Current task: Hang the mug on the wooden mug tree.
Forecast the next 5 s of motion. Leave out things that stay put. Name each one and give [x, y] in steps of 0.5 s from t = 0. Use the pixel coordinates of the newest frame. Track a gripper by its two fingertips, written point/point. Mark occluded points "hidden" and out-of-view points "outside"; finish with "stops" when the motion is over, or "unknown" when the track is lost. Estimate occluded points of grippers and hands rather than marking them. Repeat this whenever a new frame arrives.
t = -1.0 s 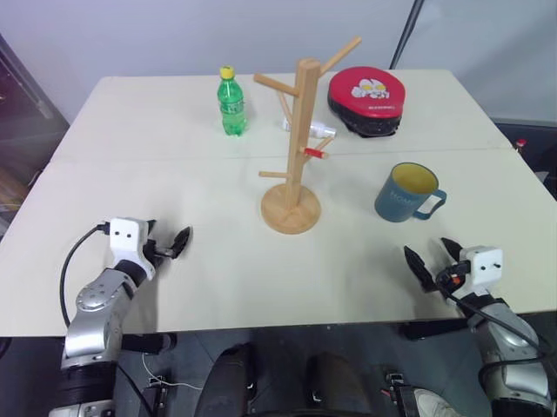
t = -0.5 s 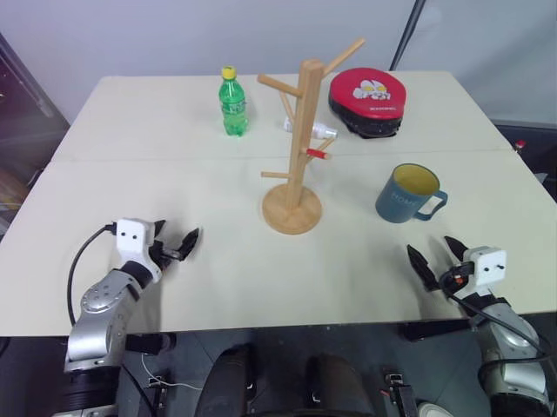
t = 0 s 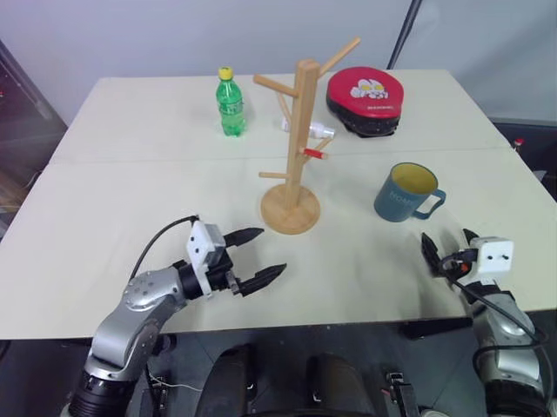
blue mug with yellow interior: [408, 192] [408, 192] [408, 192] [408, 192] [398, 197] [385, 203] [377, 203] [376, 203] [378, 202] [359, 216] [328, 207]
left gripper: [265, 229]/[286, 264] [276, 229]/[298, 266] [275, 230]/[297, 268] [275, 230]/[298, 268] [277, 230]/[300, 268] [279, 230]/[302, 268] [279, 230]/[302, 268] [280, 229]/[303, 267] [280, 228]/[303, 266] [271, 225]/[293, 261] [252, 209]/[275, 245]
right gripper: [423, 232]/[463, 228] [424, 219]/[464, 216] [421, 217]/[461, 213] [418, 204]/[459, 201] [412, 202]/[438, 198] [409, 200]/[416, 196] [396, 206]/[415, 191] [391, 206]/[414, 196] [395, 203]/[406, 199] [371, 198]/[376, 192] [338, 174]/[341, 167]

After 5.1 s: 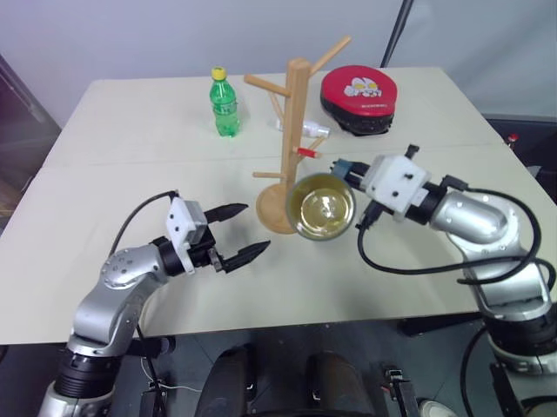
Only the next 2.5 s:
blue mug with yellow interior: [322, 204] [314, 193] [305, 187] [298, 186] [299, 188] [305, 189]
left gripper: [248, 205]/[271, 242] [244, 196]/[267, 233] [242, 190]/[265, 229] [242, 187]/[265, 226] [223, 184]/[250, 215] [195, 182]/[226, 202]
right gripper: [331, 169]/[334, 162] [321, 160]/[325, 153] [312, 158]/[315, 152] [306, 159]/[314, 142] [329, 165]/[347, 135] [363, 168]/[386, 142]

